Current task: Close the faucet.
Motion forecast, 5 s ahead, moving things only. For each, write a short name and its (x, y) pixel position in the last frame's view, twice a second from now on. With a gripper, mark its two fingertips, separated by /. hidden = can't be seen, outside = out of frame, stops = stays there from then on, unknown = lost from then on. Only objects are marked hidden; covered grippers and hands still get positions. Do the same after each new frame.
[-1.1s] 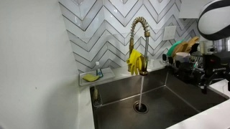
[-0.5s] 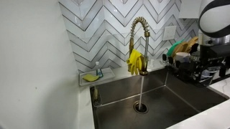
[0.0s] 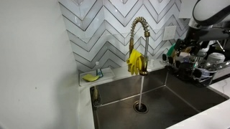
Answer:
gripper: (194, 54)/(178, 56) (171, 55)/(159, 54) (167, 54)/(156, 53) (157, 52)/(149, 52) (152, 55)/(144, 54) (147, 55)/(140, 53) (144, 55)/(138, 52) (144, 56)/(137, 53) (143, 56)/(136, 52) (143, 55)/(136, 51) (152, 51)/(144, 47)

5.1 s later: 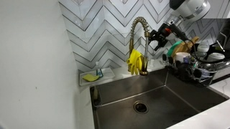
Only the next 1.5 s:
gripper: (155, 51)/(147, 46) (168, 52)/(159, 48) (179, 58)/(170, 56) (182, 60)/(173, 58)

